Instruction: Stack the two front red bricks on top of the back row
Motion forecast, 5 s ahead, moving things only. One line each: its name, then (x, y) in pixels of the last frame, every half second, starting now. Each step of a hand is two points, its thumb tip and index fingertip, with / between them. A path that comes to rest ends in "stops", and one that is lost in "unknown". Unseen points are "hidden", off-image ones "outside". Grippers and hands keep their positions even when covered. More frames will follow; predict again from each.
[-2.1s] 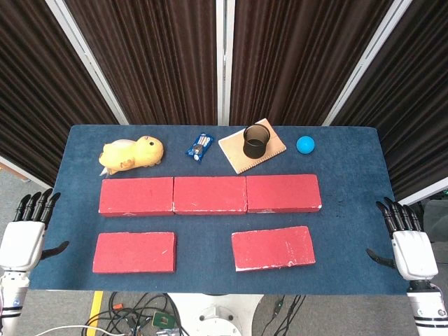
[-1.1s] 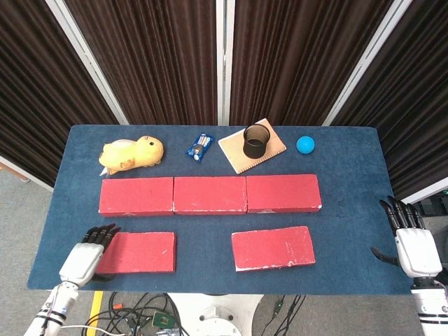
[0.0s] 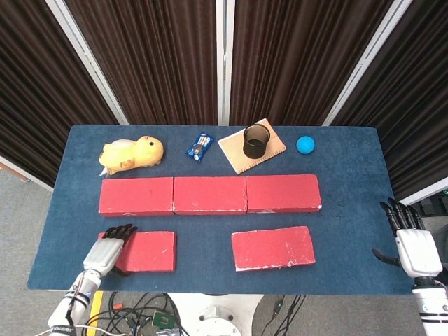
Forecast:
red brick: (134, 251) (137, 251) (143, 242) (159, 213) (165, 194) stops
left robot hand: (130, 274)/(137, 228) (131, 273)/(139, 226) (137, 265)/(145, 217) (152, 235)/(161, 188) (160, 213)/(167, 169) (162, 209)/(166, 166) (163, 211)/(168, 168) stops
right robot hand: (372, 249)/(380, 202) (373, 248)/(382, 201) (375, 246)/(385, 199) (380, 246)/(392, 199) (382, 246)/(394, 199) (379, 245)/(391, 198) stops

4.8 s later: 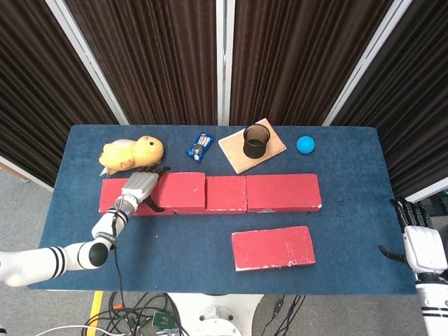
left robot hand: (164, 210)/(170, 168) (164, 209)/(171, 169) (165, 211)/(173, 170) (164, 211)/(172, 169) (163, 211)/(171, 170) (164, 211)/(172, 169) (167, 206)/(175, 161) (125, 225)/(126, 175) (98, 242)/(93, 192) (91, 249)/(85, 200) (90, 252)/(84, 203)
right robot hand: (379, 246)/(390, 200) (379, 245)/(391, 199) (379, 245)/(391, 200) (379, 245)/(391, 199) (379, 245)/(391, 199) (379, 245)/(391, 199) (378, 246)/(388, 199) (345, 253)/(339, 205) (313, 268)/(289, 227) (288, 273)/(262, 233) (281, 269)/(258, 228)

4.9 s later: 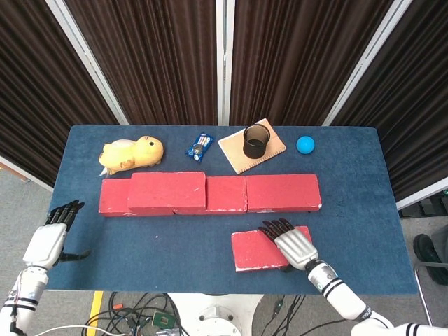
red brick with chipped edges: (273, 249) (272, 248) (272, 246) (275, 228) (270, 204) (260, 193) (254, 191) (248, 190) (246, 190) stops
right robot hand: (282, 270)/(258, 228) (279, 269)/(255, 228) (276, 267)/(254, 225) (280, 250)/(259, 204) (274, 226)/(254, 181) (264, 214)/(244, 172) (257, 212)/(239, 170) (250, 210)/(234, 168) (248, 210)/(231, 167) stops

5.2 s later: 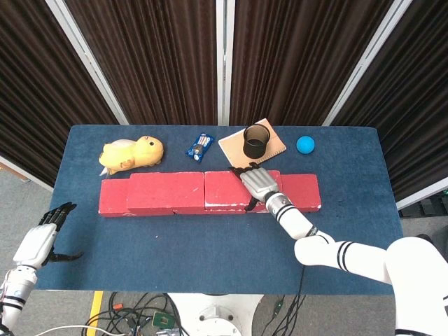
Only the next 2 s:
left robot hand: (83, 253)/(76, 204) (83, 253)/(76, 204) (83, 252)/(76, 204) (81, 250)/(72, 201) (74, 246)/(61, 197)
right robot hand: (245, 209)/(228, 167) (244, 210)/(228, 168) (245, 210)/(228, 168) (265, 213)/(249, 169) (330, 230)/(322, 182)

